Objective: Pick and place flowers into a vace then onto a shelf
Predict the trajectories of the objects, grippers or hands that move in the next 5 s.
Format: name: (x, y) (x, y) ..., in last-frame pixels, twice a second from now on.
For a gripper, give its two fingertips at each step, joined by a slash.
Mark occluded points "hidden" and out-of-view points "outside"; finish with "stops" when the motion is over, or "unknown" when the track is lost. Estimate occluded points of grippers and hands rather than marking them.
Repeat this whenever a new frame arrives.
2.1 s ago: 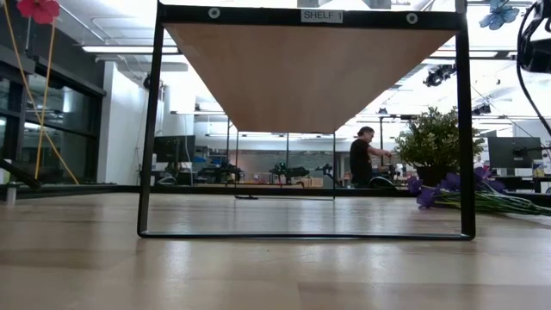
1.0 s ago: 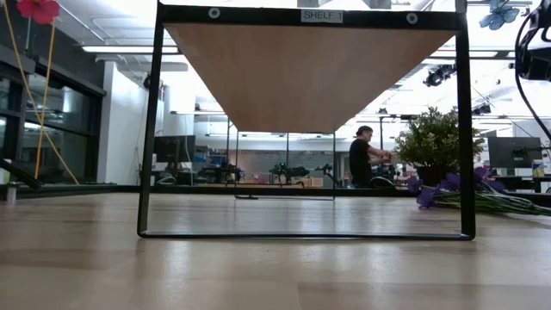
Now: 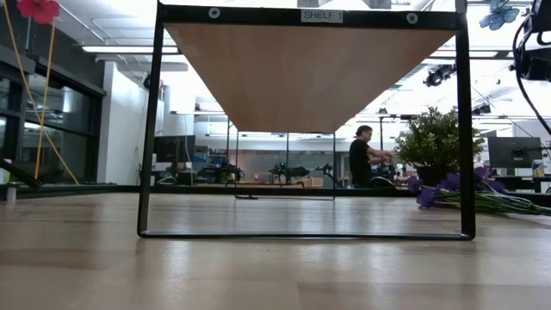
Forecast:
robot's right gripper: outside outside outside outside outside outside outside outside outside outside (498, 53)/(503, 57)

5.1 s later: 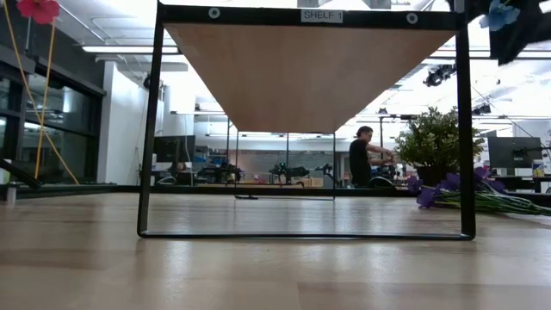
purple flower bouquet: (474, 195) (474, 195) (474, 195) (474, 195) (474, 195) (475, 195) (476, 196) (476, 196) (463, 193) (445, 182) (436, 152)
robot's right gripper: (498, 62)/(505, 67) (520, 105)/(531, 114) (504, 111)/(527, 128) (520, 152)/(546, 170) (508, 176)/(534, 193) (517, 205)/(544, 214) (524, 211)/(547, 217) (524, 213)/(537, 217) (521, 214)/(524, 214) (487, 193)/(488, 193) (477, 176)/(478, 176)

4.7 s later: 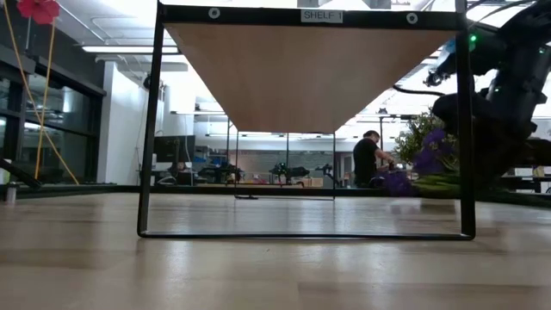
purple flower bouquet: (439, 174) (434, 137) (437, 81) (445, 31) hidden hidden hidden hidden hidden hidden hidden
robot's right gripper: (483, 186)/(484, 187) (468, 163)/(468, 163) (445, 93)/(446, 93) (443, 21)/(443, 22) outside outside outside outside outside outside outside

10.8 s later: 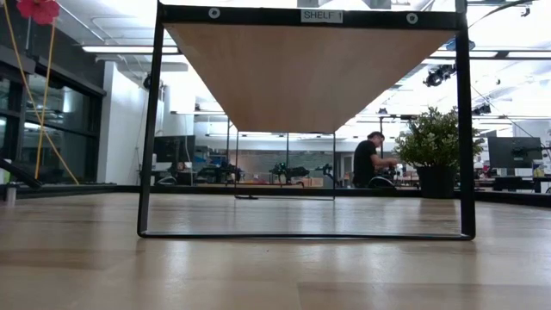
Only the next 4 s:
robot's left gripper: (122, 0)/outside outside stops

